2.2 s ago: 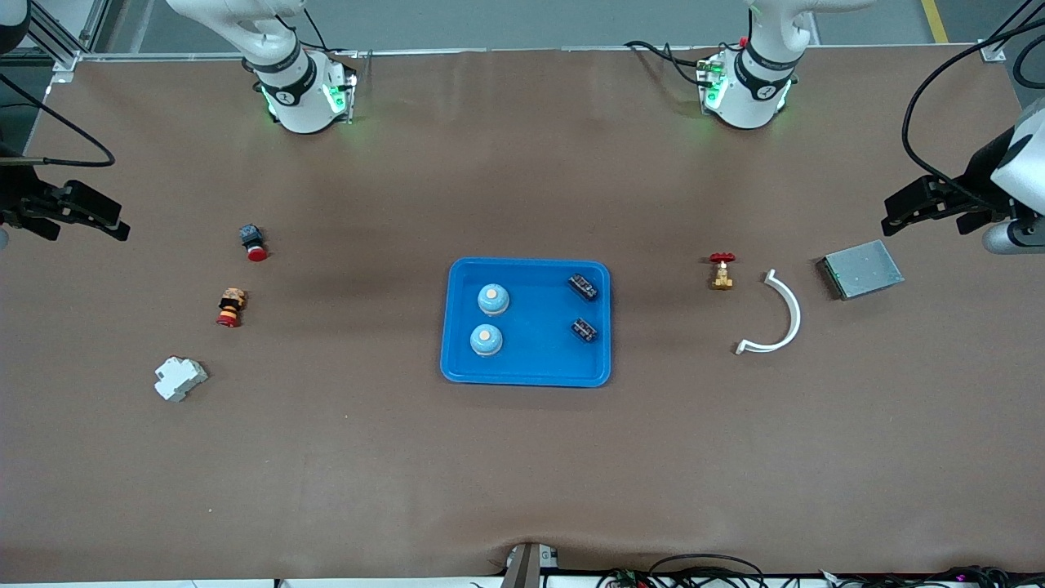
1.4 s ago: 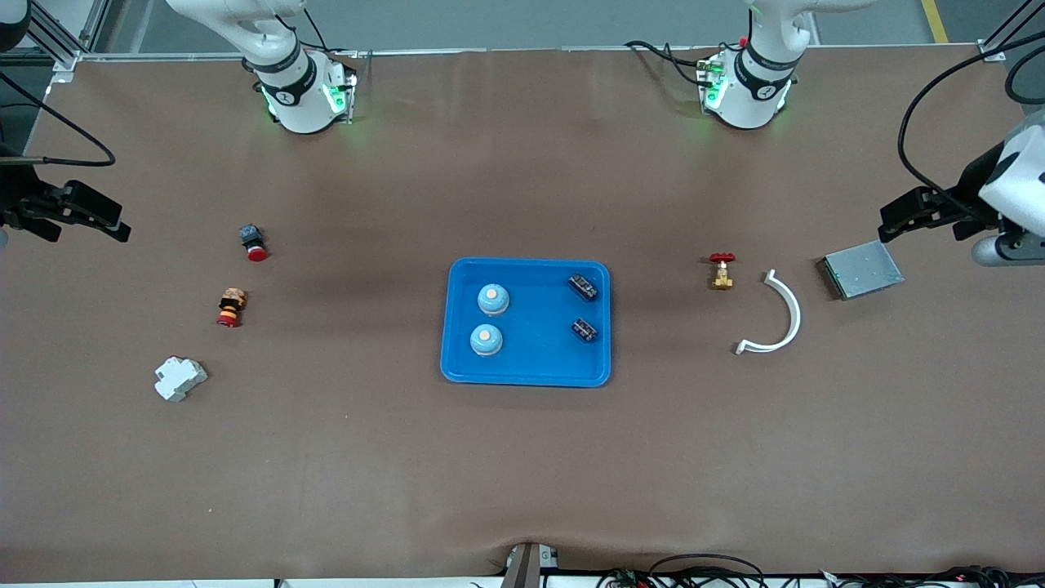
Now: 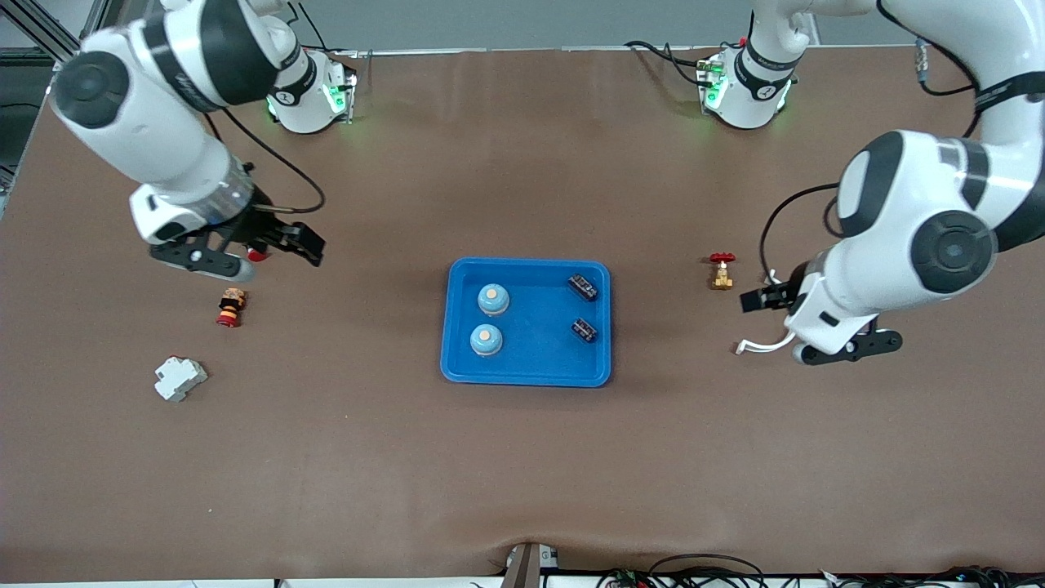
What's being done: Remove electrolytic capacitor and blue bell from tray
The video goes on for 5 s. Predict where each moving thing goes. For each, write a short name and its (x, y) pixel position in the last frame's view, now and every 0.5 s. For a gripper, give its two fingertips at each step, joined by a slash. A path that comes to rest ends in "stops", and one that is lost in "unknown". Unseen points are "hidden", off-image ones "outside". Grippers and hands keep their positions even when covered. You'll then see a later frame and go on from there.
robot's left gripper: (753, 303)/(807, 293) (695, 337)/(735, 305) (628, 340)/(661, 304) (595, 344)/(623, 309) (575, 345)/(601, 310) (568, 348)/(594, 314) (565, 349)/(590, 316) (566, 351)/(591, 318) (571, 346)/(583, 330) (573, 347)/(583, 335) (580, 347)/(590, 335)
robot's right gripper: (265, 249)/(316, 260) (339, 263)/(385, 277) (387, 257)/(431, 273) (418, 262)/(461, 279) (439, 283)/(481, 301) (456, 296)/(495, 313) (466, 295)/(505, 310) (462, 297)/(501, 312) (465, 296)/(503, 312) (471, 293)/(509, 308) (475, 295)/(507, 308)

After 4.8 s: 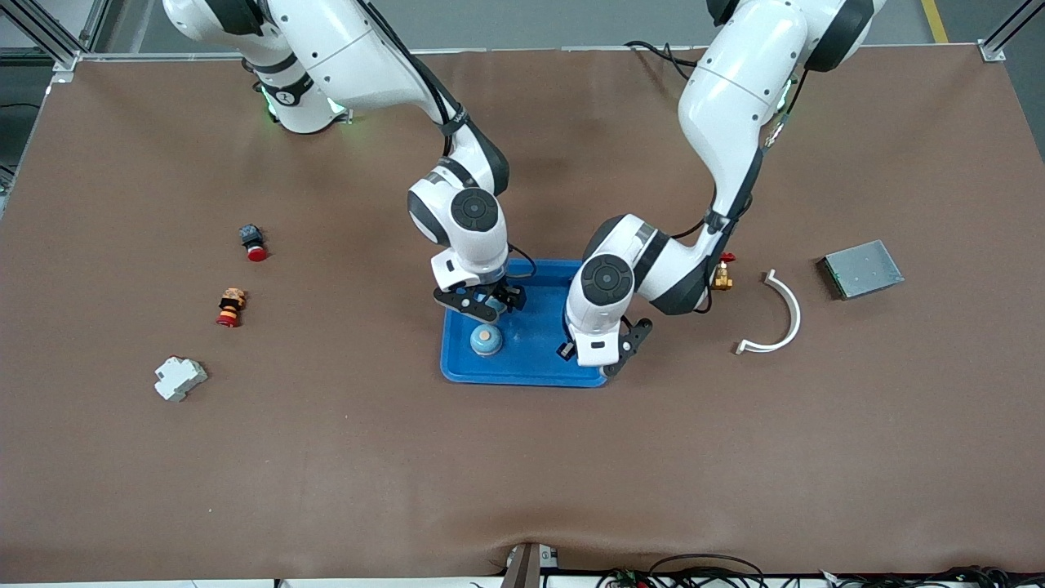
blue bell: (493, 299) (493, 299) (492, 299) (443, 298) (393, 297) (348, 293) (325, 296) stops
black electrolytic capacitor: hidden hidden (666, 338) (746, 328) (827, 317) (811, 315) (778, 314) (761, 316) (756, 317) (753, 319) hidden
robot's left gripper: (575, 347)/(584, 335) (599, 345)/(611, 334) (672, 337)/(688, 328) (773, 322)/(792, 318) (836, 319)/(855, 319) (808, 325)/(825, 325) (777, 322)/(794, 322) (761, 324)/(777, 324) (756, 323)/(772, 323) (748, 321)/(763, 320) (738, 321)/(776, 320)
robot's right gripper: (472, 293)/(509, 308) (479, 298)/(505, 308) (472, 294)/(498, 305) (423, 303)/(453, 311) (372, 297)/(404, 302) (329, 292)/(361, 293) (308, 297)/(338, 297) (297, 303)/(326, 302) (305, 303)/(333, 303) (306, 304)/(334, 305) (302, 305)/(342, 306)

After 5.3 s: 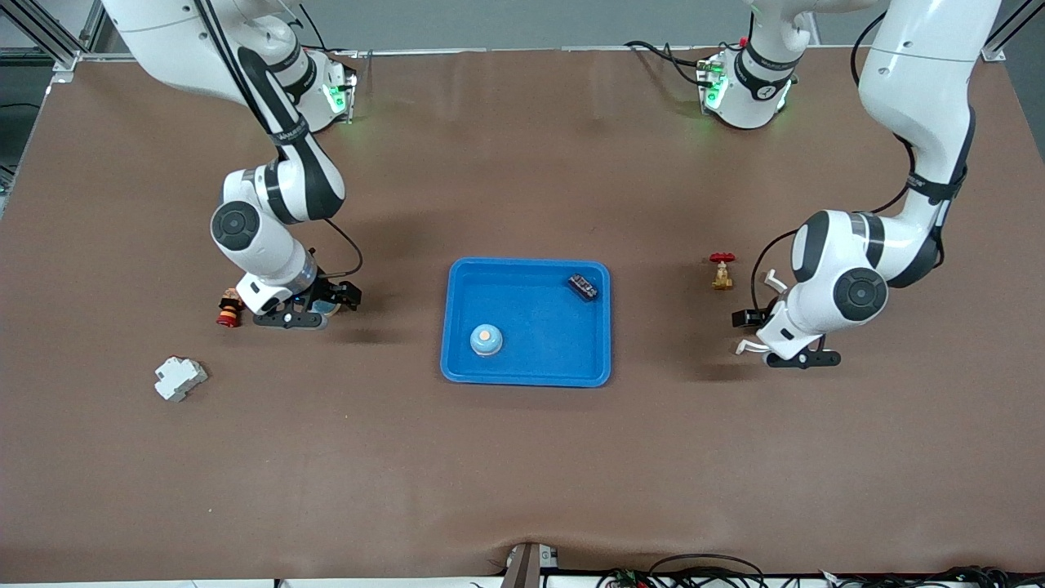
blue bell: (485, 340) (485, 340) (485, 340) (485, 340) (485, 340) (485, 340) (485, 340) (485, 339) (476, 339) (425, 343) (373, 348)
robot's left gripper: (742, 323)/(785, 322) (754, 330)/(799, 322) (753, 331)/(798, 316) (714, 328)/(754, 302) (666, 318)/(700, 284) (626, 326)/(649, 285) (598, 329)/(610, 285) (580, 316)/(591, 273) (578, 312)/(591, 271) (574, 314)/(587, 275) (570, 315)/(585, 278)
robot's right gripper: (311, 306)/(352, 306) (354, 308)/(397, 312) (405, 318)/(447, 327) (448, 321)/(489, 333) (461, 329)/(501, 342) (465, 331)/(504, 345) (468, 333)/(506, 347) (475, 336)/(501, 346) (472, 329)/(499, 340) (442, 335)/(471, 345) (366, 344)/(397, 349)

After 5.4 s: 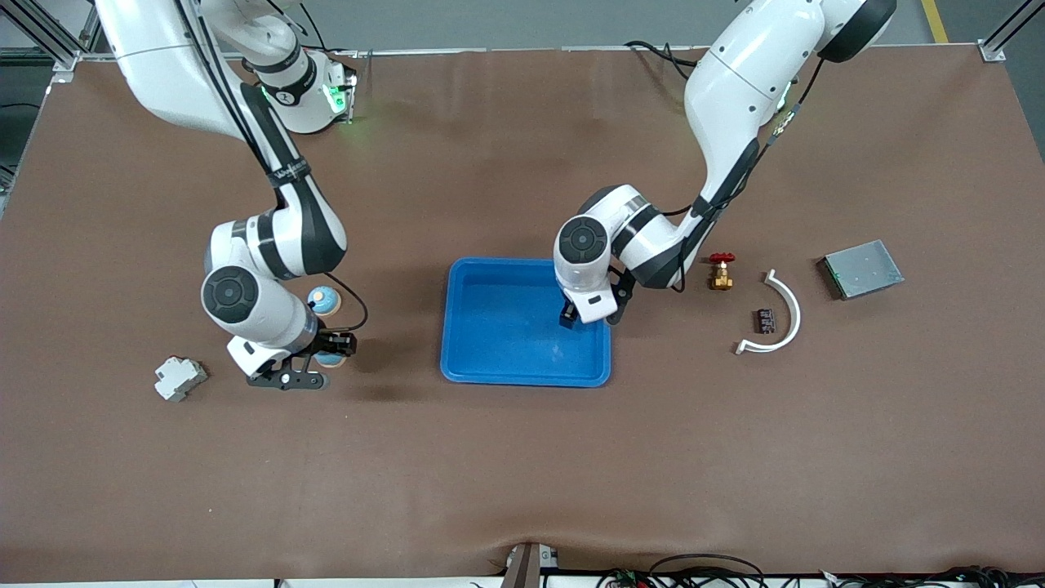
blue bell: (330, 351) (322, 356) (315, 360) (308, 364) stops
black electrolytic capacitor: hidden hidden hidden hidden hidden (754, 291) (829, 310) (827, 332) (818, 341) stops
robot's left gripper: (571, 317)/(586, 280) (575, 310)/(582, 293) (576, 311)/(581, 297) (589, 315)/(597, 302) (647, 301)/(659, 288) (754, 296)/(771, 286) (835, 312)/(855, 307) (823, 341)/(841, 339) (814, 353)/(832, 353) stops
robot's right gripper: (314, 351)/(345, 352) (299, 357)/(329, 355) (297, 360)/(326, 359) (294, 364)/(322, 363) (291, 367)/(319, 366) (291, 368)/(319, 367) (287, 368)/(322, 367) (284, 366)/(325, 365) (263, 357)/(308, 354) (201, 325)/(252, 321) (152, 297)/(208, 296)

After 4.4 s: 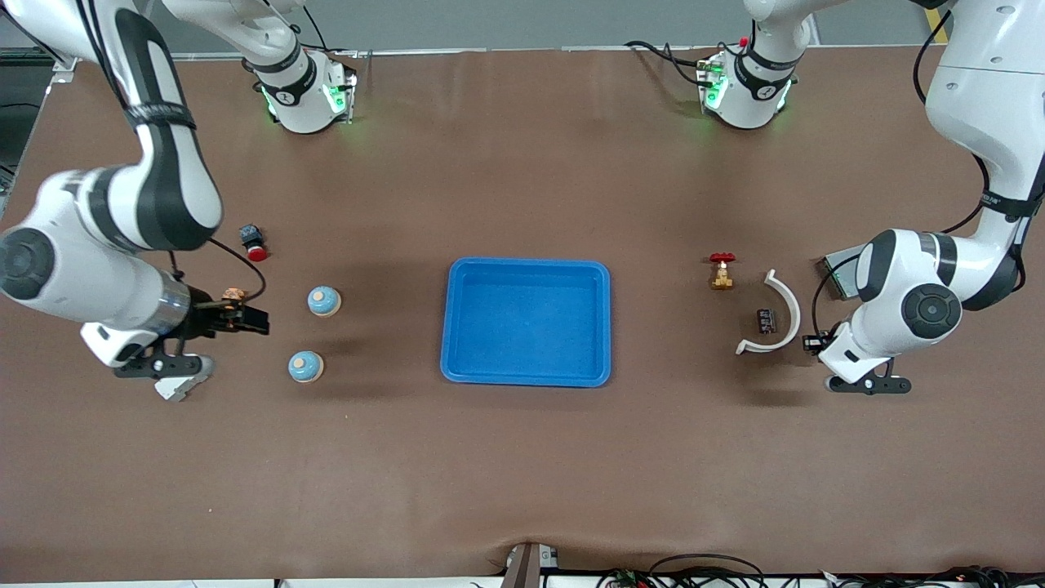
robot's left gripper: (816, 352)/(833, 352) (812, 347)/(829, 347) (811, 346)/(828, 346) (807, 346)/(835, 347) (820, 349)/(867, 349) (874, 323)/(926, 322) (935, 291)/(996, 286) (950, 238)/(1015, 236) (907, 217)/(975, 219) stops
robot's right gripper: (214, 331)/(264, 328) (161, 302)/(217, 300) (106, 276)/(165, 277) (62, 256)/(124, 257) (45, 234)/(108, 236) (43, 226)/(107, 227) (27, 222)/(96, 225) (17, 216)/(88, 220) stops

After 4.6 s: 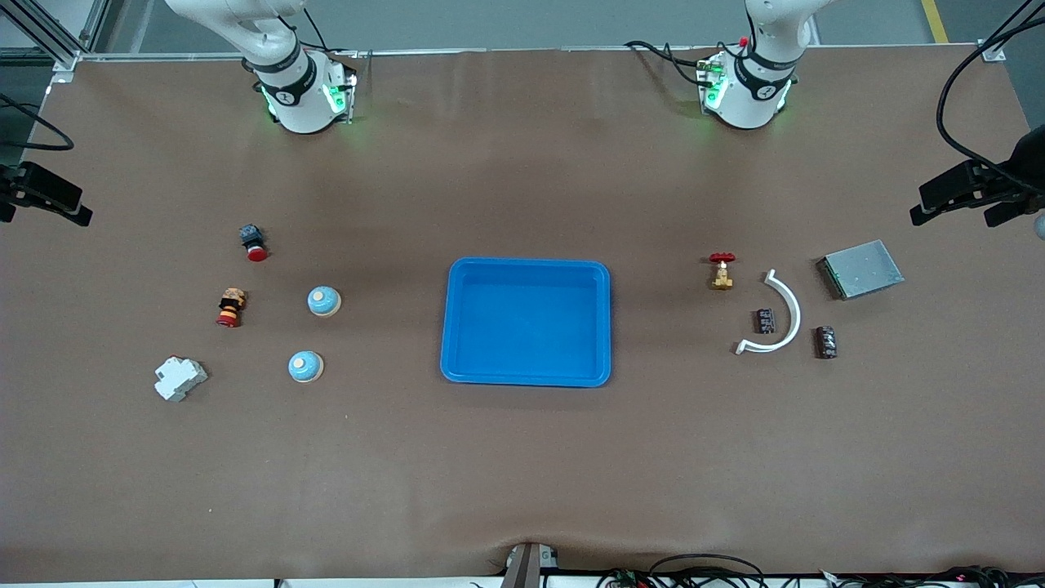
robot's left gripper: (914, 220)/(983, 220) (904, 222)/(975, 223) (902, 223)/(974, 223) (900, 223)/(972, 223) (905, 224)/(977, 223) (909, 224)/(981, 223) (905, 224)/(977, 223) (880, 219)/(948, 216) (873, 232)/(939, 231) (866, 236)/(930, 236) (866, 236)/(932, 236)
robot's right gripper: (16, 216)/(88, 220) (19, 219)/(90, 222) (21, 221)/(92, 225) (22, 222)/(92, 225) (26, 224)/(96, 227) (28, 225)/(98, 229) (29, 225)/(98, 228) (37, 225)/(105, 228) stops

